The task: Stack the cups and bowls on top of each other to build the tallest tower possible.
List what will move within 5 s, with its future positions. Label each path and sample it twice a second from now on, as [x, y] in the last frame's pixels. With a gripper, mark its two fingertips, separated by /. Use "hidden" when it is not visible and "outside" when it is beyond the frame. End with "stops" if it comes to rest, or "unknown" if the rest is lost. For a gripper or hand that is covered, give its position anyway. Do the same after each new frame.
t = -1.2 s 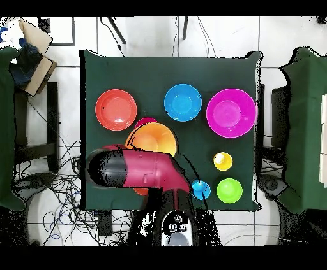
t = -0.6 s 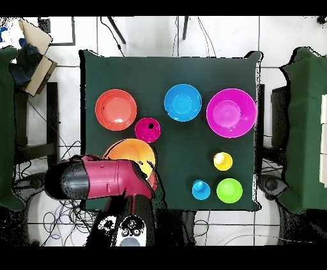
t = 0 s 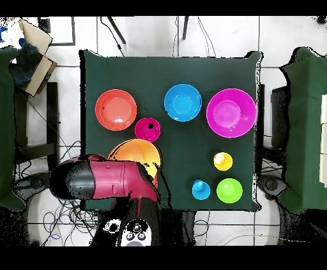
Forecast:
orange bowl: [134, 165] [148, 161] [173, 164] [183, 164] [180, 161] [180, 159] stops
gripper: [111, 158]/[111, 158] [125, 155]/[125, 155] [156, 155]/[156, 155] [163, 155]/[163, 155] [158, 153]/[158, 153] stops

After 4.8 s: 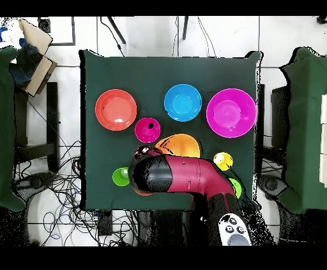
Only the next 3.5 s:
orange bowl: [177, 157] [179, 157] [179, 157] [178, 157] [175, 155] [166, 152] stops
gripper: [156, 151]/[156, 151] [158, 151]/[158, 151] [158, 151]/[158, 151] [158, 151]/[158, 151] [156, 150]/[159, 151] [152, 150]/[163, 153] [151, 150]/[162, 153] [143, 150]/[154, 153]

